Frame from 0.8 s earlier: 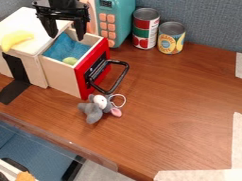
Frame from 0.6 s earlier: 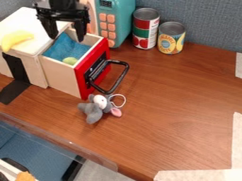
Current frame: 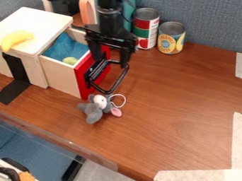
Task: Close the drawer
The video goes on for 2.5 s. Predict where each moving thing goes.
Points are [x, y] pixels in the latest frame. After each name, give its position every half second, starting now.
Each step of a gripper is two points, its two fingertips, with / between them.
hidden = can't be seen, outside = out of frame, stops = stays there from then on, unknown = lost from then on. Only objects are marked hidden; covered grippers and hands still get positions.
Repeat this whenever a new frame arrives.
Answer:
wooden drawer with red front: [74, 63] [74, 63] [71, 62] [65, 59] [48, 53] [40, 51]
blue cloth: [66, 50] [66, 50] [63, 49] [61, 48] hidden hidden
small light green toy: [70, 62] [69, 61] [67, 60] [64, 59] hidden hidden
black robot gripper: [97, 61]/[123, 68] [104, 77]/[127, 87] [106, 82]/[118, 89] [103, 84]/[107, 88] [83, 74]/[88, 77] [73, 73]/[88, 77]

